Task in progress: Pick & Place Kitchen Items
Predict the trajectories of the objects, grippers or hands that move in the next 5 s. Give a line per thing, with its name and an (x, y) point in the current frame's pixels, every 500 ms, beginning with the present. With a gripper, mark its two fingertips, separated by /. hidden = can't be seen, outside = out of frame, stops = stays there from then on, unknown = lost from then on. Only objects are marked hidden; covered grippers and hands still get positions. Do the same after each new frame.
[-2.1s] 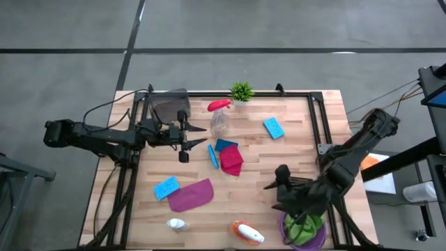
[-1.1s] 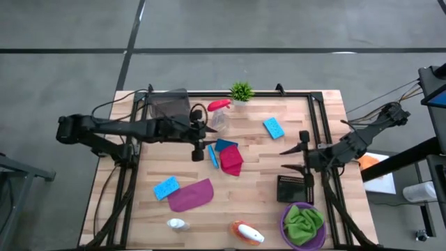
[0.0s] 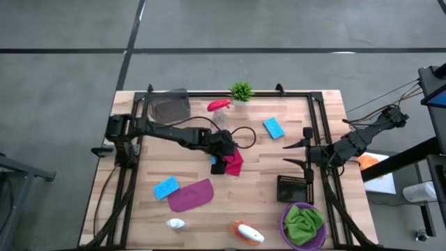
red cloth: (231, 160) (232, 160) (233, 161) (235, 159) (241, 149) (249, 143) (252, 148) (253, 151) (253, 159) (256, 168) (275, 181)
robot's left gripper: (231, 151)/(229, 163) (229, 156)/(228, 168) (229, 155)/(229, 162) (230, 160)/(230, 160) (236, 150)/(236, 150) (244, 146)/(244, 146) (246, 150)/(246, 150) (246, 152)/(246, 152) (248, 153)/(247, 157) (229, 155)/(228, 160) (215, 153)/(214, 158)
robot's right gripper: (283, 159)/(283, 149) (283, 159)/(282, 149) (283, 159)/(282, 149) (283, 159)/(282, 150) (283, 162)/(282, 153) (271, 160)/(271, 150) (263, 156)/(263, 147) (257, 156)/(257, 147) (248, 159)/(248, 159) (253, 169)/(253, 169) (278, 179)/(278, 179)

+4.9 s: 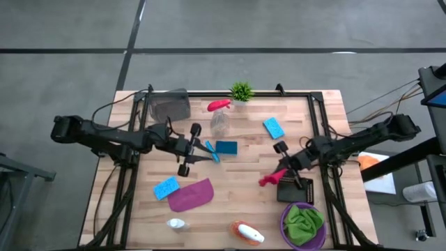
red cloth: (272, 178) (285, 194) (298, 211) (299, 218) (298, 218) (299, 219) (302, 221) stops
robot's right gripper: (272, 176)/(272, 176) (293, 191)/(293, 191) (306, 208)/(306, 208) (305, 219)/(305, 219) (304, 216)/(304, 215) (307, 228)/(302, 213) (315, 230)/(312, 224) (311, 230)/(311, 230) (301, 223)/(301, 223) (301, 224)/(301, 224) (295, 225)/(295, 225)

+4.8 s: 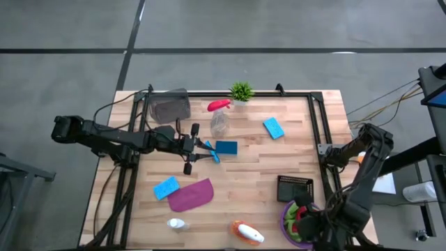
purple cloth: (191, 195) (191, 195) (191, 195) (191, 195) (191, 195) (191, 195) (190, 195) (190, 193) (193, 188) (207, 173) (229, 166)
light blue sponge: (166, 188) (166, 188) (166, 188) (166, 188) (166, 188) (166, 187) (166, 187) (166, 186) (171, 186) (178, 183) (178, 183)
robot's left gripper: (215, 151)/(214, 156) (215, 151)/(214, 156) (212, 151)/(212, 156) (206, 160)/(206, 169) (206, 175)/(206, 190) (203, 179)/(204, 194) (201, 177)/(203, 191) (201, 181)/(202, 183) (204, 179)/(204, 179) (205, 163)/(205, 163) (229, 158)/(229, 158)
robot's right gripper: (297, 225)/(297, 225) (294, 223)/(292, 220) (289, 221)/(285, 203) (291, 209)/(289, 189) (295, 205)/(293, 185) (295, 206)/(293, 186) (295, 206)/(293, 186) (295, 206)/(293, 186) (295, 206)/(292, 186) (295, 205)/(292, 186) (288, 195)/(290, 176)

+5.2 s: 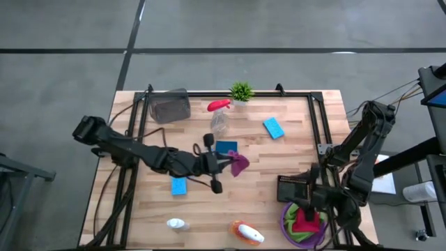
purple cloth: (238, 163) (242, 166) (247, 165) (250, 165) (253, 165) (255, 165) (275, 180) (292, 199) (296, 215) (299, 219) (306, 220)
robot's left gripper: (238, 158)/(238, 158) (241, 160)/(241, 160) (246, 162)/(246, 162) (256, 153)/(256, 153) (256, 154)/(256, 154) (254, 160)/(254, 162) (238, 169)/(236, 177) (231, 169)/(229, 177) stops
robot's right gripper: (285, 197)/(287, 178) (293, 236)/(284, 217) (270, 191)/(266, 170) (261, 179)/(259, 159) (249, 171)/(250, 155) (250, 163)/(250, 163) (271, 178)/(271, 178) (286, 201)/(286, 201) (299, 213)/(299, 213) (307, 223)/(307, 223) (302, 215)/(302, 215)

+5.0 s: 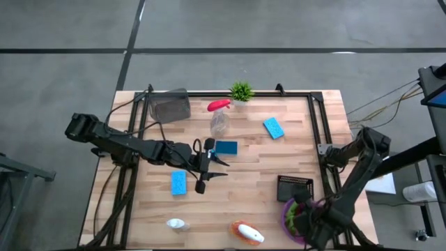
robot's left gripper: (229, 166)/(227, 174) (229, 166)/(227, 174) (229, 166)/(227, 174) (229, 166)/(227, 174) (229, 166)/(227, 174) (229, 166)/(227, 174) (229, 166)/(227, 174) (229, 166)/(227, 174) (227, 167)/(225, 175) (228, 163)/(227, 171) (211, 163)/(210, 171)
robot's right gripper: (302, 215)/(302, 215) (302, 213)/(302, 212) (308, 219)/(304, 204) (310, 218)/(306, 202) (304, 207)/(304, 206) (299, 215)/(299, 215) (297, 217)/(297, 217) (295, 218)/(295, 218) (286, 219)/(282, 208) (285, 229)/(278, 215) (292, 196)/(287, 181)

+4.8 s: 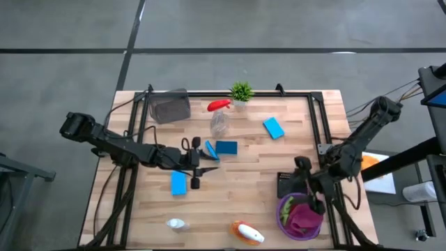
robot's left gripper: (218, 160)/(218, 168) (197, 175)/(195, 182) (190, 161)/(191, 169) (188, 189)/(185, 196) (188, 185)/(186, 193) (187, 184)/(182, 201) (194, 136)/(198, 153) (205, 100)/(211, 116) (216, 87)/(219, 102) (215, 90)/(219, 105) (213, 95)/(216, 109)
robot's right gripper: (290, 203)/(284, 188) (290, 194)/(285, 179) (288, 189)/(285, 175) (286, 192)/(282, 178) (283, 195)/(279, 181) stops

